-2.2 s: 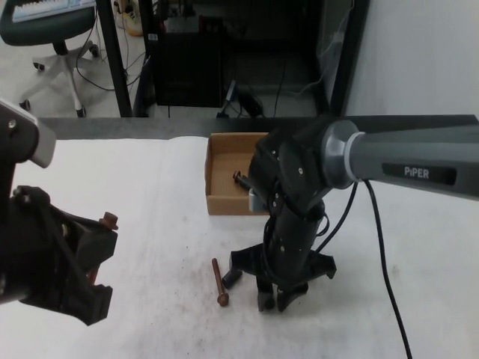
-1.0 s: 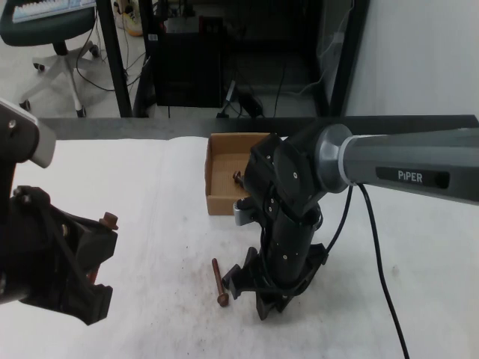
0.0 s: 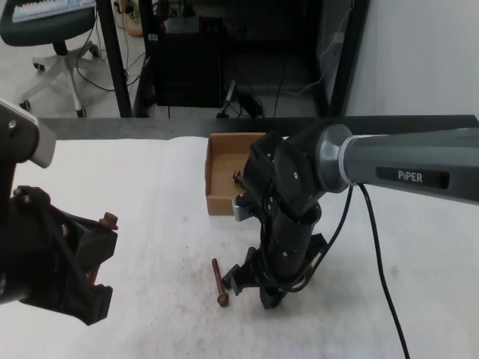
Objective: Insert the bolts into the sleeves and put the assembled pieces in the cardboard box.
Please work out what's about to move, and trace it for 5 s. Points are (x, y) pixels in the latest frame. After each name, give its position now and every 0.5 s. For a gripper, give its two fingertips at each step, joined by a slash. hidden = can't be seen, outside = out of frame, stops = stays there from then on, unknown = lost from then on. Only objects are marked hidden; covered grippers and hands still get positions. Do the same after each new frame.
rusty bolt: (100, 251) (101, 243) (110, 125) (168, 100) (197, 114) (203, 141) (204, 151) (204, 156) (207, 147) (208, 154) (209, 160)
black sleeve: (269, 300) (251, 260) (200, 148) (200, 226) (207, 214) (206, 207) (206, 211) (207, 216) (211, 217) (211, 214) (211, 212)
left gripper: (113, 244)/(104, 232) (115, 235)/(105, 223) (119, 112)/(110, 101) (174, 86)/(165, 74) (202, 100)/(193, 87) (209, 127)/(202, 115) (210, 137)/(203, 125) (210, 143)/(203, 131) (213, 133)/(205, 121) (215, 140)/(207, 127) (216, 145)/(208, 133)
right gripper: (266, 307)/(277, 303) (248, 266)/(257, 260) (194, 157)/(200, 143) (193, 241)/(198, 222) (200, 230)/(204, 211) (199, 223)/(204, 204) (200, 228)/(204, 208) (201, 233)/(205, 212) (205, 234)/(209, 213) (205, 231)/(209, 210) (204, 228)/(209, 207)

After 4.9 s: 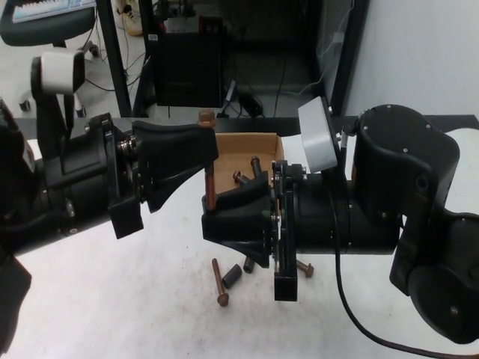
rusty bolt: (209, 160) (210, 162) (204, 126) (205, 134) (206, 140) stops
black sleeve: (211, 212) (211, 213) (210, 223) (209, 213) (209, 208) (212, 208) (211, 212) (209, 210) (209, 205) stops
left gripper: (216, 145)/(208, 132) (217, 147)/(209, 134) (210, 113)/(201, 99) (211, 120)/(204, 107) (213, 126)/(205, 113) stops
right gripper: (204, 228)/(209, 207) (205, 230)/(210, 209) (204, 240)/(207, 219) (202, 230)/(206, 209) (203, 225)/(207, 204) (206, 226)/(210, 205) (206, 230)/(210, 209) (204, 227)/(208, 206) (204, 222)/(207, 201) stops

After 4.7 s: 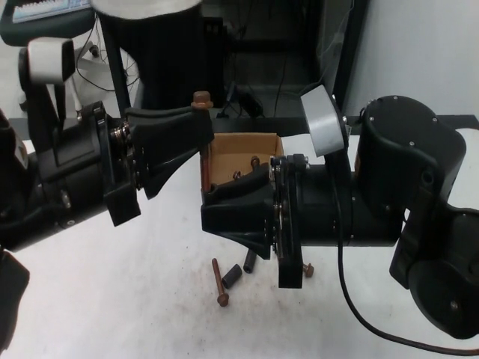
rusty bolt: (204, 142) (204, 142) (205, 157) (206, 182) (208, 207) (214, 212) (227, 180) (249, 122) (249, 141) (250, 155) (251, 169)
black sleeve: (209, 203) (209, 202) (208, 202) (208, 202) (208, 203) (212, 198) (225, 168) (245, 108) (245, 133) (247, 148) (248, 163)
left gripper: (211, 128)/(204, 115) (211, 127)/(204, 114) (213, 133)/(204, 118) (216, 143)/(205, 126) (219, 153)/(206, 133) (182, 119)/(170, 101) (140, 100)/(131, 86) (129, 155)/(123, 144) (128, 186)/(121, 177) stops
right gripper: (203, 219)/(207, 199) (203, 218)/(207, 198) (202, 218)/(207, 197) (201, 218)/(206, 197) (200, 218)/(205, 197) (205, 212)/(209, 193) (218, 181)/(222, 163) (237, 117)/(244, 104) (239, 140)/(250, 132) (241, 147)/(253, 141) (244, 155)/(257, 150)

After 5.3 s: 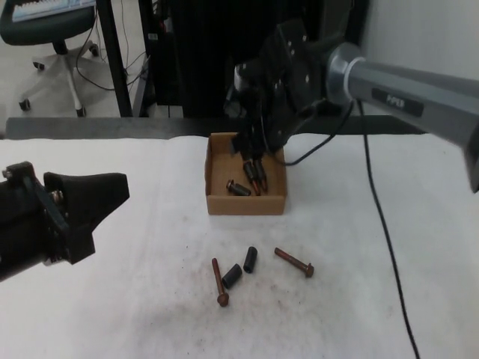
left gripper: (127, 188)/(121, 179) (156, 206)/(150, 197) (206, 208)/(203, 198) (234, 226)/(236, 215) (263, 245)/(270, 232) (279, 263)/(290, 251) (289, 286)/(299, 276) (294, 288)/(305, 279) (291, 281)/(301, 272) stops
right gripper: (245, 159)/(259, 156) (280, 116)/(308, 112) (335, 182)/(350, 177) (373, 178)/(390, 175) (411, 173)/(430, 172) (424, 174)/(442, 175) (415, 182)/(432, 184) stops

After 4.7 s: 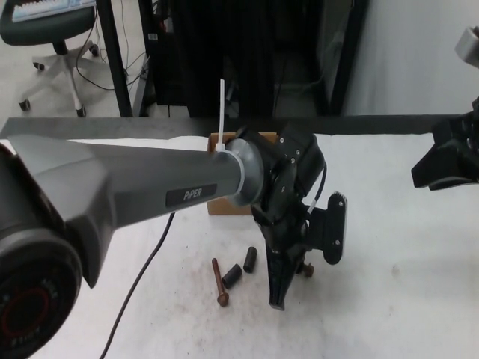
rusty bolt: (295, 263) (296, 260) (296, 258) (297, 256) (297, 256) (297, 256) (297, 256) (297, 256) (291, 241) (230, 234) (168, 249)
left gripper: (290, 280)/(299, 270) (292, 279)/(301, 269) (294, 278)/(303, 268) (296, 277)/(305, 268) (297, 256)/(306, 244) (296, 264)/(305, 252) (295, 275)/(303, 265) (300, 274)/(306, 268) (299, 251)/(305, 245) (239, 235)/(238, 229) (178, 243)/(170, 237)
right gripper: (415, 182)/(432, 185) (414, 185)/(431, 188) (413, 189)/(430, 192) (412, 193)/(429, 196) (408, 201)/(425, 203) (408, 200)/(424, 203) (408, 200)/(424, 203) (408, 200)/(424, 203) (411, 203)/(421, 204) (403, 207)/(410, 206) (377, 214)/(382, 211)

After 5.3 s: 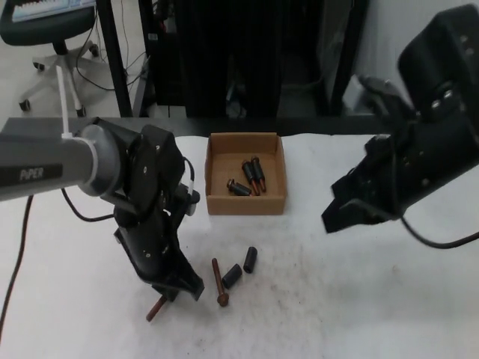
rusty bolt: (161, 304) (159, 308) (159, 308) (159, 308) (161, 298) (156, 235) (131, 209) (97, 228) (94, 242) stops
left gripper: (171, 299)/(162, 292) (171, 310)/(155, 298) (169, 316)/(153, 301) (171, 309)/(156, 298) (172, 296)/(161, 289) (163, 231)/(154, 226) (139, 205)/(129, 198) (109, 228)/(96, 215) (106, 240)/(94, 227) stops
right gripper: (326, 227)/(327, 220) (315, 239)/(316, 230) (315, 239)/(316, 230) (316, 239)/(316, 230) (316, 239)/(317, 230) (310, 229)/(311, 220) (281, 234)/(280, 225) (240, 252)/(234, 244) (240, 292)/(236, 281) (236, 286)/(230, 273) (238, 289)/(231, 278)

